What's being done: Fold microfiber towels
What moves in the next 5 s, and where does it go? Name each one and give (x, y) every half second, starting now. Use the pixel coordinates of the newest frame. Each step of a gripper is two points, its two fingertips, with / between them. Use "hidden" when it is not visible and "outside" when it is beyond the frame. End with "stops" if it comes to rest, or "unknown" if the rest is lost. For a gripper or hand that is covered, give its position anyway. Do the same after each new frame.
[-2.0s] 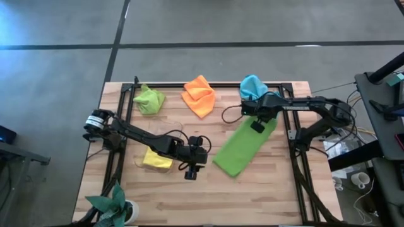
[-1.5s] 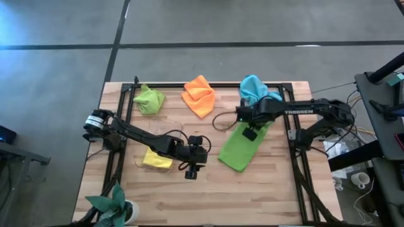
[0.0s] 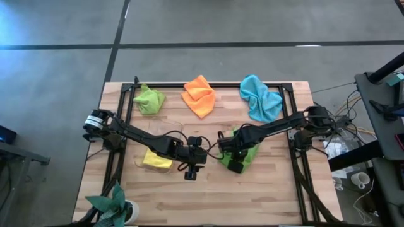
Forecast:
green microfiber towel: (239, 150) (237, 153) (235, 156) (234, 158) (233, 160) (231, 160) (230, 160) (229, 167) stops
robot's left gripper: (205, 157)/(204, 165) (206, 157)/(205, 165) (219, 155)/(219, 163) (222, 158)/(223, 165) (218, 160)/(218, 167) (215, 158)/(215, 166) (218, 162)/(217, 170) (216, 178)/(213, 185) (223, 179)/(219, 187) (222, 179)/(217, 190) (218, 182)/(217, 184)
robot's right gripper: (236, 159)/(236, 159) (227, 170)/(227, 167) (237, 166)/(239, 159) (229, 179)/(230, 172) (230, 176)/(232, 169) (234, 169)/(237, 162) (242, 147)/(247, 142) (239, 146)/(243, 140) (240, 145)/(244, 139) (243, 138)/(248, 131) (244, 136)/(249, 130)

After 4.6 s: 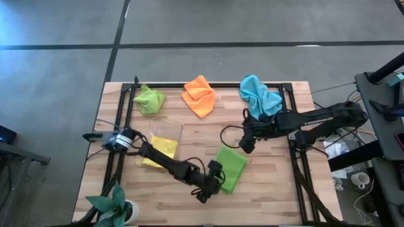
green microfiber towel: (228, 169) (228, 167) (218, 146) (207, 124) (191, 116) (171, 117) (167, 128) (163, 145) (161, 154) stops
robot's left gripper: (222, 180)/(218, 191) (217, 180)/(217, 180) (204, 156)/(204, 156) (197, 123)/(197, 123) (179, 111)/(179, 111) (171, 116)/(171, 116) (163, 132)/(163, 132) (163, 151)/(163, 151) (159, 164)/(159, 165) (165, 155)/(164, 161) (172, 164)/(171, 168)

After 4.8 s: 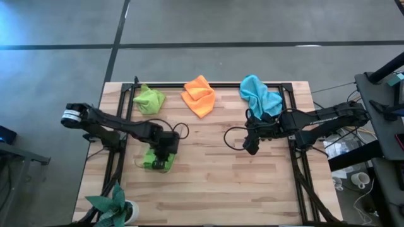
orange microfiber towel: (199, 96) (199, 96) (199, 96) (199, 96) (200, 109) (201, 125) (206, 133) (212, 135) (218, 137) (215, 139) (211, 141)
robot's left gripper: (169, 157)/(168, 161) (172, 162)/(171, 167) (167, 149)/(165, 157) (169, 124)/(170, 132) (168, 126)/(168, 134) (174, 129)/(175, 137) (189, 133)/(189, 141) (188, 133)/(189, 141) (188, 133)/(189, 142) (188, 134)/(189, 142) (206, 141)/(206, 150)
robot's right gripper: (246, 138)/(250, 131) (245, 138)/(250, 131) (238, 133)/(243, 127) (198, 127)/(202, 120) (201, 117)/(203, 114) (208, 130)/(208, 130) (231, 148)/(232, 144) (208, 161)/(208, 155) (211, 155)/(212, 153) (212, 146)/(212, 146) (214, 147)/(214, 147)

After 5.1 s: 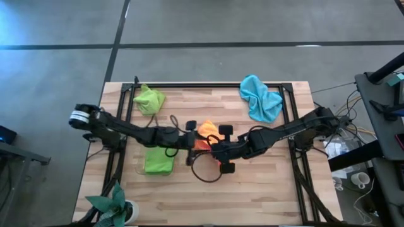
orange microfiber towel: (210, 141) (215, 143) (219, 155) (219, 155) (214, 151) (218, 155) (223, 159) (223, 156) (222, 153) (222, 159) (223, 160)
robot's left gripper: (211, 140)/(211, 149) (215, 141)/(214, 149) (212, 141)/(212, 149) (206, 153)/(206, 154) (197, 141)/(197, 141) (187, 144)/(187, 144) (193, 147)/(193, 147) (201, 135)/(201, 135) (197, 133)/(197, 133) (199, 157)/(199, 157) (205, 169)/(205, 169)
robot's right gripper: (215, 148)/(215, 148) (225, 150)/(225, 150) (231, 145)/(231, 145) (232, 145)/(232, 145) (237, 133)/(237, 133) (247, 139)/(247, 139) (267, 140)/(267, 140) (257, 121)/(257, 121) (249, 119)/(249, 119) (250, 144)/(250, 144) (255, 141)/(255, 141)

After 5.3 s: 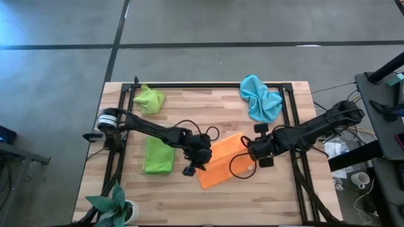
orange microfiber towel: (223, 160) (222, 160) (221, 157) (220, 151) (221, 154) (222, 158) stops
robot's left gripper: (206, 170)/(206, 170) (204, 171)/(204, 171) (197, 129)/(197, 129) (191, 131)/(191, 131) (195, 152)/(195, 152) (200, 166)/(200, 166) (202, 171)/(202, 171) (204, 177)/(202, 179) (204, 178)/(202, 183) (201, 180)/(198, 185) (202, 180)/(199, 185)
robot's right gripper: (256, 145)/(256, 145) (254, 151)/(254, 151) (242, 117)/(242, 117) (246, 121)/(246, 121) (249, 141)/(249, 141) (253, 146)/(253, 146) (256, 150)/(256, 150) (256, 158)/(256, 156) (255, 163)/(254, 160) stops

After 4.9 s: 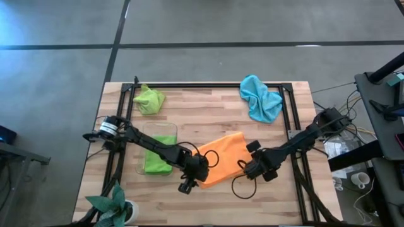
robot's left gripper: (201, 180)/(198, 186) (203, 179)/(200, 184) (205, 181)/(202, 187) (204, 184)/(204, 184) (202, 187)/(202, 187) (204, 188)/(203, 189) (205, 173)/(204, 178) (201, 162)/(201, 167) (203, 161)/(203, 166) (203, 161)/(203, 165) (213, 145)/(214, 149)
robot's right gripper: (258, 161)/(256, 158) (256, 160)/(256, 159) (257, 159)/(257, 159) (257, 160)/(257, 160) (262, 162)/(262, 162) (260, 166)/(260, 165) (251, 161)/(250, 157) (230, 142)/(230, 139) (221, 132)/(221, 130) (222, 141)/(223, 139) (229, 171)/(228, 168)

